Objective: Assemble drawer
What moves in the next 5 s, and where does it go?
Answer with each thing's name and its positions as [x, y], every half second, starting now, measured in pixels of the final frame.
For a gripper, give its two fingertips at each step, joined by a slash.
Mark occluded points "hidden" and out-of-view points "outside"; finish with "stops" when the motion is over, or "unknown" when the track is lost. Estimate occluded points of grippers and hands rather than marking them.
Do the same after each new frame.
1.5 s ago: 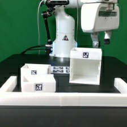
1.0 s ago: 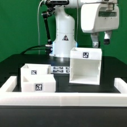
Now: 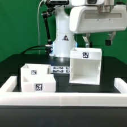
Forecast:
white drawer housing: [86, 66] [86, 66] [86, 66] [86, 66] [86, 66] [86, 66] [86, 66] [86, 67] [87, 70] [88, 72] [90, 73]
gripper: [91, 47]/[107, 45] [88, 46]/[108, 46] [89, 47]/[108, 46] [90, 49]/[108, 49] [93, 53]/[111, 53] [98, 54]/[105, 54] [101, 54]/[102, 54] [101, 55]/[102, 55] [103, 58]/[105, 58] [108, 61]/[110, 61] [108, 61]/[110, 61]

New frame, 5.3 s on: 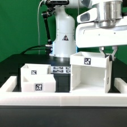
white drawer housing: [91, 73] [97, 72] [102, 72] [106, 73] [109, 76] [111, 77] stops
gripper: [109, 60]/[111, 60] [111, 61]/[112, 61] [111, 61]/[112, 61] [111, 62]/[112, 62] [115, 65]/[116, 65] [117, 66]/[118, 66] [114, 65]/[123, 66] [105, 54]/[122, 51] [100, 53]/[119, 48] [82, 48]/[104, 43] [73, 50]/[92, 45]

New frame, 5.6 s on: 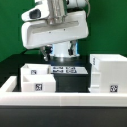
white drawer tray with knob: [38, 85] [38, 85] [38, 85] [38, 85] [38, 85] [38, 85] [39, 85] [45, 84] [50, 78] [52, 78] [55, 79]
gripper: [49, 60]/[69, 55] [46, 67]/[65, 63] [42, 75]/[61, 73] [41, 78]/[60, 76] [40, 85]/[59, 83] [45, 86]/[56, 85] [51, 86]/[52, 86] [57, 85]/[58, 84] [60, 79]/[61, 79] [59, 77]/[60, 77] [58, 77]/[58, 77]

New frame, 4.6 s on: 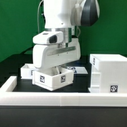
white drawer tray with knob: [53, 78] [55, 79] [61, 80] [68, 82] [71, 83] [74, 84] [76, 85] [75, 85] [72, 86] [73, 86] [80, 87]
gripper: [59, 77]/[60, 77] [57, 77]/[58, 77] [59, 78]/[59, 78] [64, 79]/[64, 79] [68, 81]/[68, 81] [69, 82]/[69, 82] [69, 82]/[69, 82] [68, 83]/[68, 83] [65, 84]/[65, 83] [66, 84]/[66, 84] [71, 85]/[71, 85]

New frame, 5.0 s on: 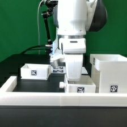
white drawer tray with knob: [80, 87] [79, 87] [80, 88] [81, 88] [81, 88] [81, 87] [82, 87] [83, 87] [84, 87] [85, 87] [86, 87]
gripper: [71, 85]/[71, 85] [70, 86]/[70, 85] [72, 87]/[72, 86] [72, 87]/[72, 86] [73, 86]/[72, 86] [73, 85]/[73, 85] [74, 86]/[74, 85] [75, 85]/[75, 85] [75, 86]/[75, 85] [76, 86]/[76, 85] [76, 86]/[76, 85]

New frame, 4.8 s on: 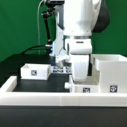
white drawer tray with knob: [85, 87] [87, 88] [89, 88] [89, 88] [89, 88] [89, 88] [89, 88] [89, 88] [89, 88] [90, 88] [95, 88]
gripper: [76, 86]/[76, 85] [78, 86]/[78, 85] [81, 86]/[80, 86] [81, 88]/[79, 84] [83, 84]/[82, 77] [73, 71]/[72, 65] [63, 76]/[62, 70] [57, 82]/[55, 76] [65, 92]/[63, 85] [71, 94]/[68, 87] [78, 96]/[74, 88]

